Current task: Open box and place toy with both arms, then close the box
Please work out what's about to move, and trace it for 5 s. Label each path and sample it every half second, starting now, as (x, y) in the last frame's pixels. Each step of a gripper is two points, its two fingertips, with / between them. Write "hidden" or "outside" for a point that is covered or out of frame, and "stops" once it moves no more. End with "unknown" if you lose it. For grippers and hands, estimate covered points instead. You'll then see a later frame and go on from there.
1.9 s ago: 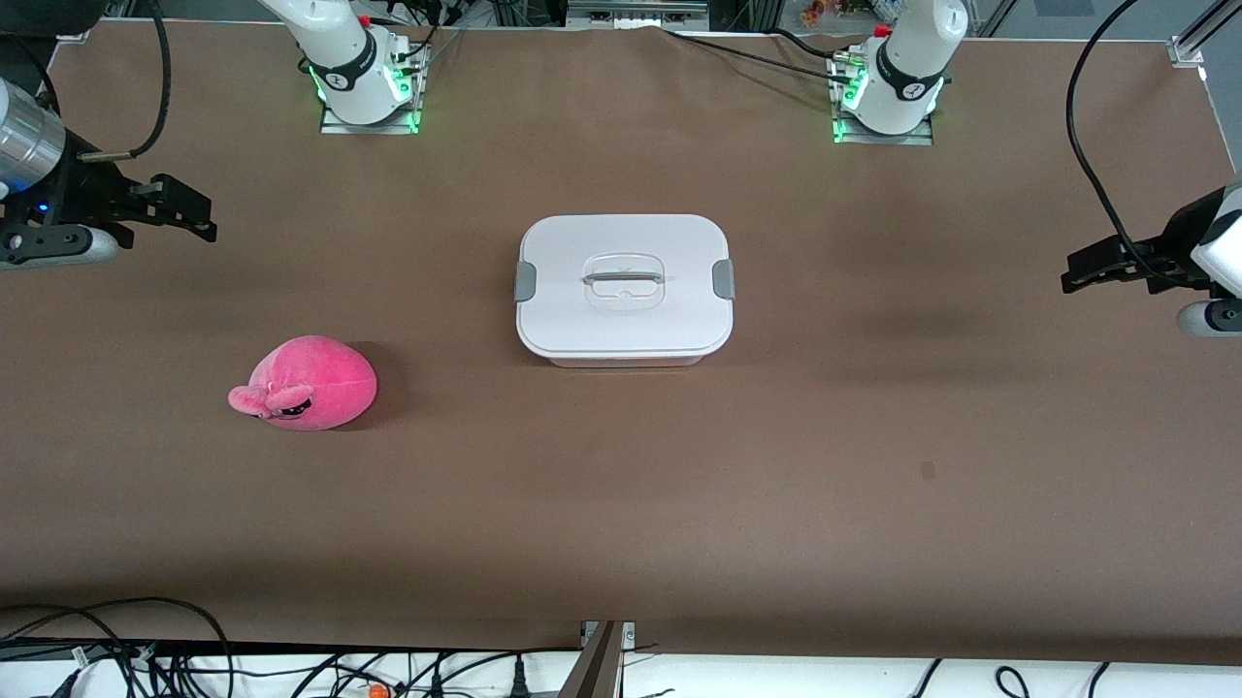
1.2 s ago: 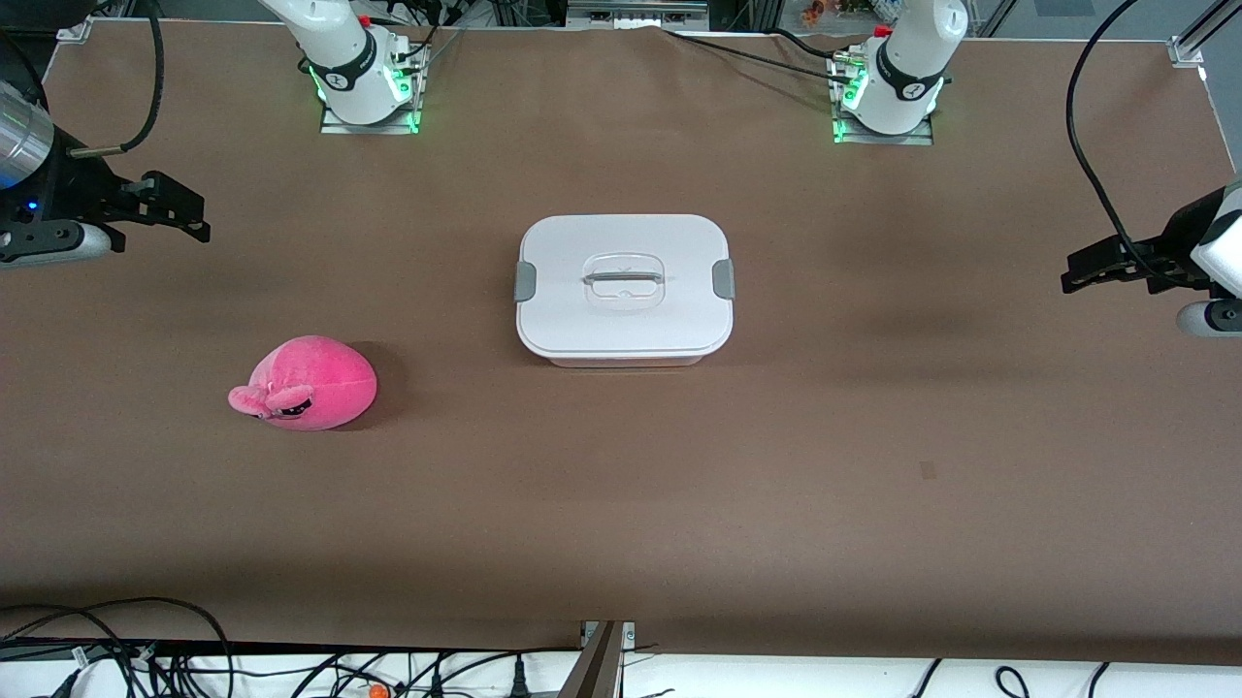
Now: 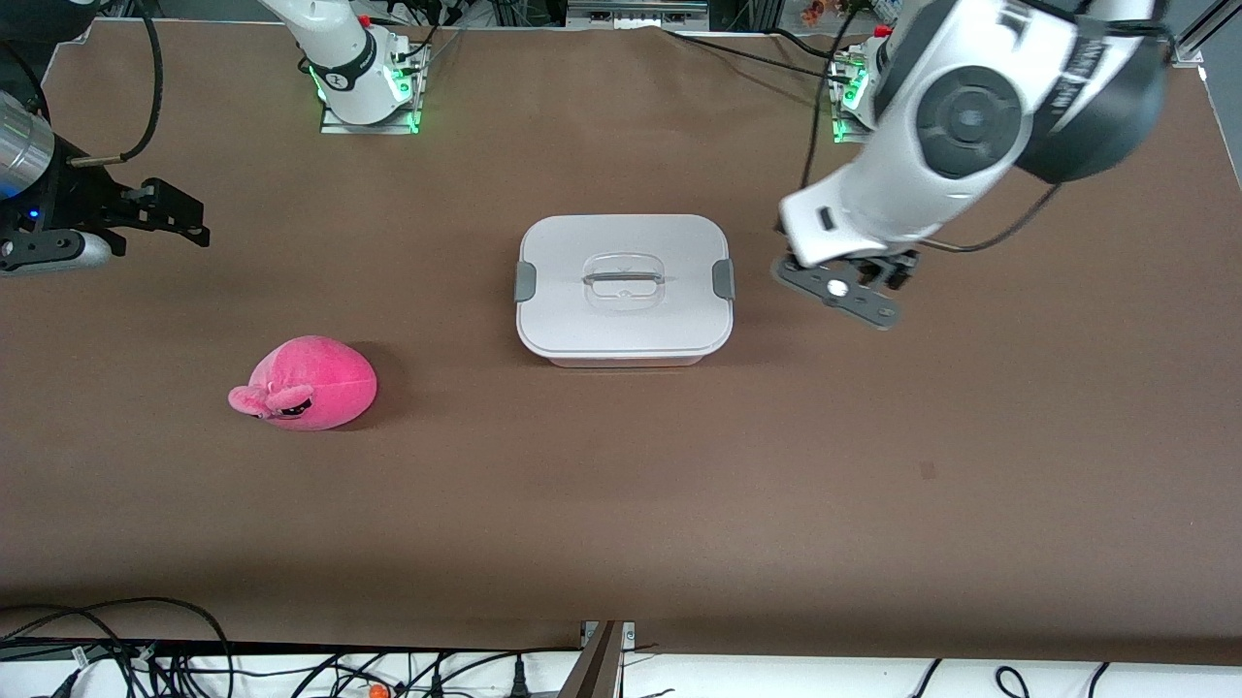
white box lid with grey clips: (623, 285) (623, 285) (623, 285) (623, 285) (623, 285) (623, 285) (623, 283) (621, 281) (649, 281) (816, 315) (971, 336)
robot's left gripper: (794, 246)/(859, 278) (694, 223)/(731, 277) (635, 243)/(653, 298) (622, 255)/(629, 307) (622, 249)/(627, 301) (629, 241)/(634, 286) (633, 264)/(634, 269) (632, 269)/(633, 273) (653, 264)/(654, 268) (817, 287)/(819, 292) (1011, 326)/(1013, 331)
robot's right gripper: (126, 247)/(203, 240) (126, 247)/(202, 240) (128, 248)/(204, 241) (130, 250)/(206, 243) (129, 250)/(206, 243) (129, 250)/(206, 243) (129, 250)/(205, 243) (134, 251)/(209, 244) (136, 252)/(211, 244) (143, 260)/(217, 253) (189, 314)/(255, 308)

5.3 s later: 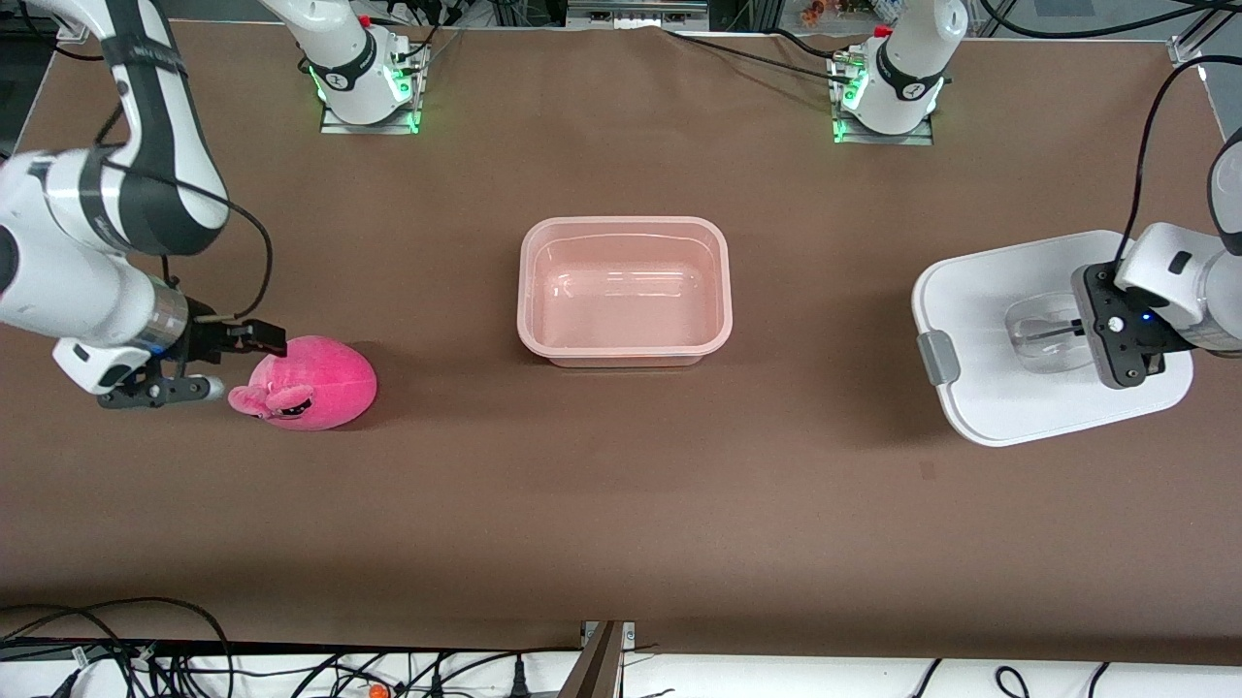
pink plush toy: (309, 382) (309, 382) (309, 382) (309, 382) (318, 374) (391, 342) (471, 309) (540, 303) (565, 294) (573, 298) (589, 301)
robot's left gripper: (1082, 329)/(1084, 334) (1116, 329)/(1117, 334) stops
robot's right gripper: (218, 355)/(279, 350) (247, 376)/(304, 371) (259, 376)/(312, 371) (276, 376)/(289, 374) (283, 369)/(288, 368) (364, 326)/(369, 323) (461, 284)/(464, 279) (548, 279)/(549, 274) (567, 273)/(568, 268) (577, 286)/(578, 281) (595, 305)/(597, 289)

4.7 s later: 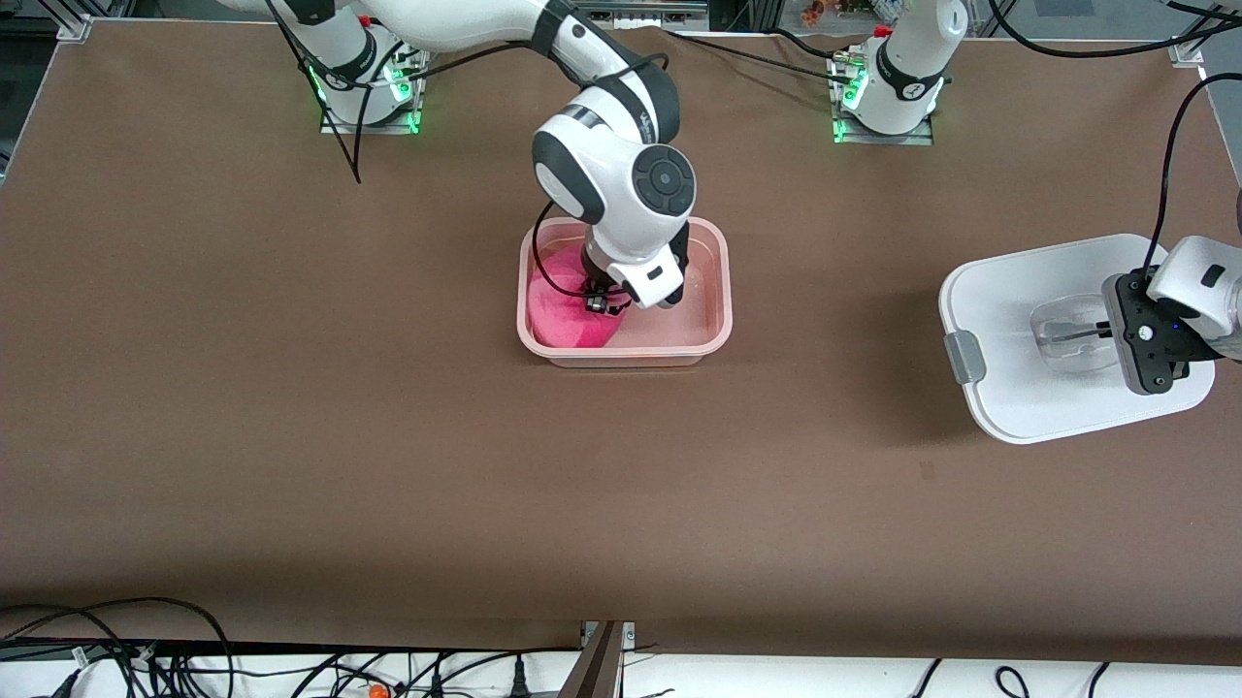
white box lid with grey clips: (1075, 337) (1075, 337) (1073, 337) (969, 341) (819, 336) (708, 307) (643, 295) (628, 288) stops
pink plush toy: (580, 299) (595, 302) (625, 306) (637, 304) (637, 304) (637, 304) hidden hidden hidden hidden hidden
robot's left gripper: (1110, 331)/(1112, 336) (1110, 331)/(1112, 336) (1110, 331)/(1111, 336) (1000, 340)/(1000, 345) (844, 333)/(844, 338) (717, 293)/(717, 298) (658, 285)/(658, 289) (640, 276)/(640, 280) (634, 276)/(635, 280) (634, 276)/(634, 283) (655, 288)/(668, 335)
robot's right gripper: (586, 290)/(586, 285) (601, 317)/(608, 285) (623, 319)/(649, 275) (482, 342)/(539, 297) (265, 277)/(341, 247) (99, 225)/(175, 213) (126, 223)/(202, 216) (119, 229)/(196, 222) (126, 231)/(202, 225) (134, 237)/(210, 229) (135, 237)/(211, 230)

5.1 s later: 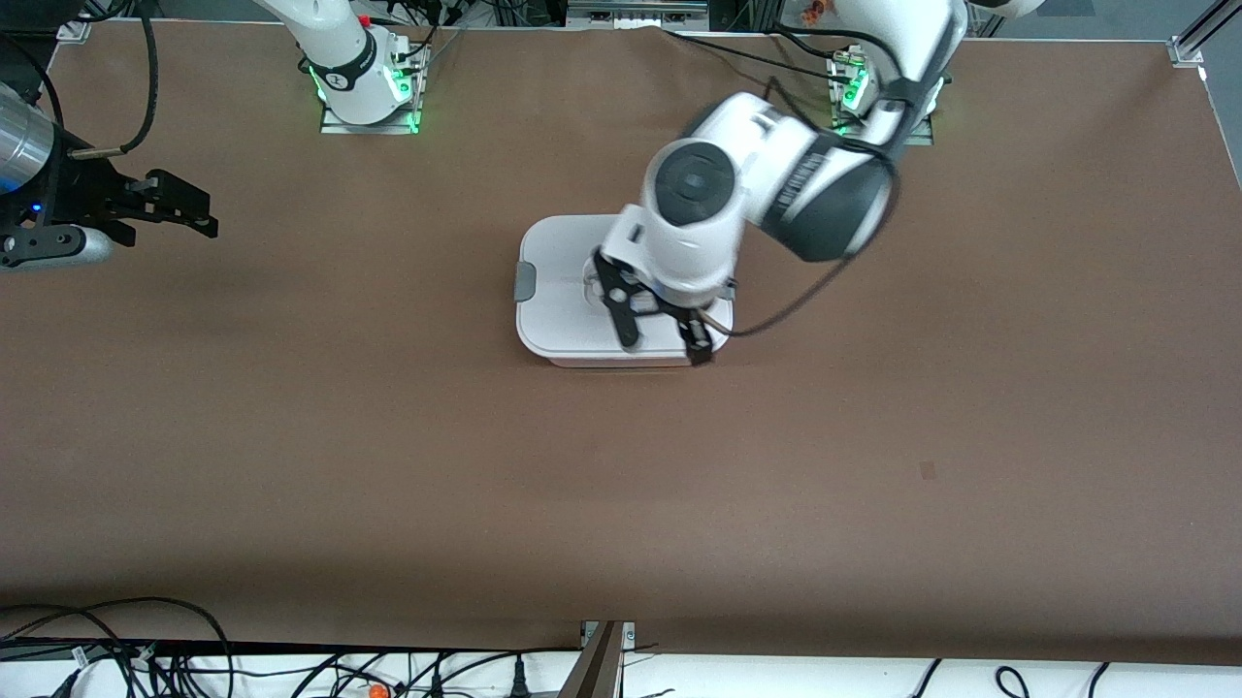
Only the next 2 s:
robot's left gripper: (673, 296)/(692, 351) (801, 330)/(843, 388) (929, 361)/(986, 414) (1073, 347)/(1153, 388) (1098, 310)/(1180, 312)

